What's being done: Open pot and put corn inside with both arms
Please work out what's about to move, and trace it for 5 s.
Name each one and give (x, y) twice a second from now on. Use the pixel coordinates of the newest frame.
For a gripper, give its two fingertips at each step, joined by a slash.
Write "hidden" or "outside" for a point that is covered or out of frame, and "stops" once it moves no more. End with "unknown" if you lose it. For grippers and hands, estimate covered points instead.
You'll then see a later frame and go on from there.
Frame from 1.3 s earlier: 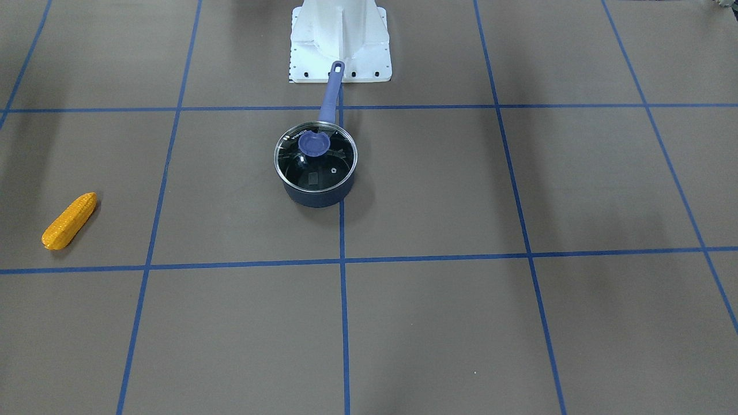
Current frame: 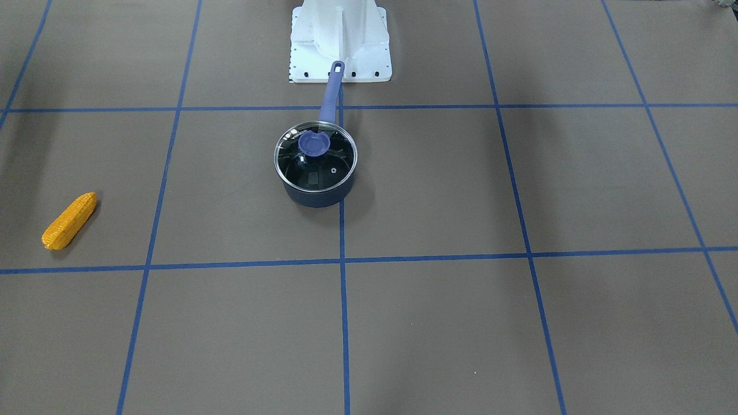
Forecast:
glass lid with blue knob: (316, 156) (316, 156) (316, 156) (316, 156) (316, 156) (316, 156) (316, 155) (316, 153) (364, 148) (431, 143) (498, 138)
robot's left gripper: outside (724, 198)/(676, 175) (569, 209)/(522, 197) (421, 169)/(376, 163) (346, 149)/(302, 148) (337, 148)/(294, 150) (335, 149)/(296, 151) (331, 149)/(301, 150) (353, 118)/(322, 116) (460, 122)/(428, 116) (572, 138)/(542, 127)

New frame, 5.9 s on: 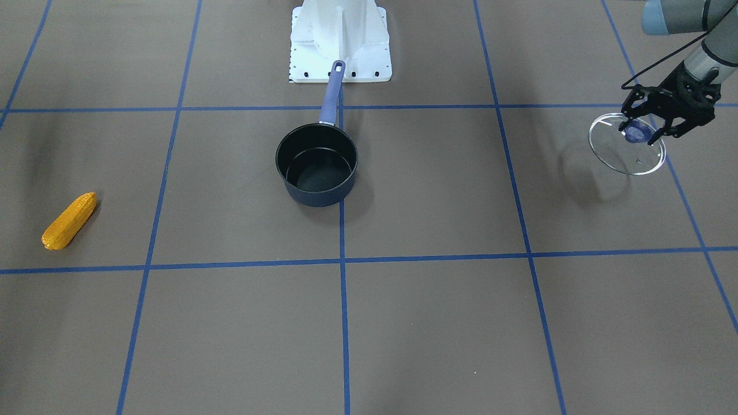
yellow corn cob: (69, 220) (69, 220) (69, 220) (69, 220) (69, 220) (69, 220) (69, 220) (69, 220) (69, 220) (70, 221) (95, 217)
robot's left gripper: (648, 143)/(622, 131) (653, 149)/(628, 138) (660, 152)/(625, 136) (668, 151)/(632, 136) (732, 152)/(687, 136) outside outside stops
robot's right gripper: outside outside outside outside outside outside outside outside (64, 212)/(20, 210) (82, 235)/(45, 234) (81, 240)/(63, 239)

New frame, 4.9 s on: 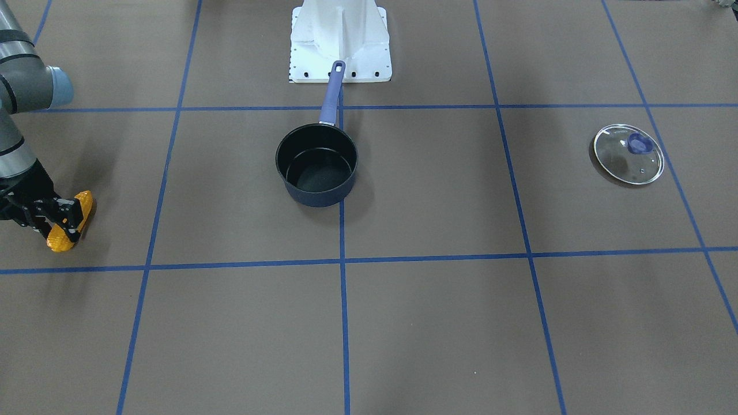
yellow corn cob: (70, 221) (153, 207) (236, 192) (278, 177) (312, 162) (318, 165) stops
robot's right gripper: (81, 240)/(56, 239) (111, 238)/(94, 240) (232, 218)/(216, 222) (318, 178)/(302, 184) (325, 172)/(304, 180) (317, 160)/(277, 169) (242, 194)/(195, 198) (86, 221)/(29, 231) outside outside outside

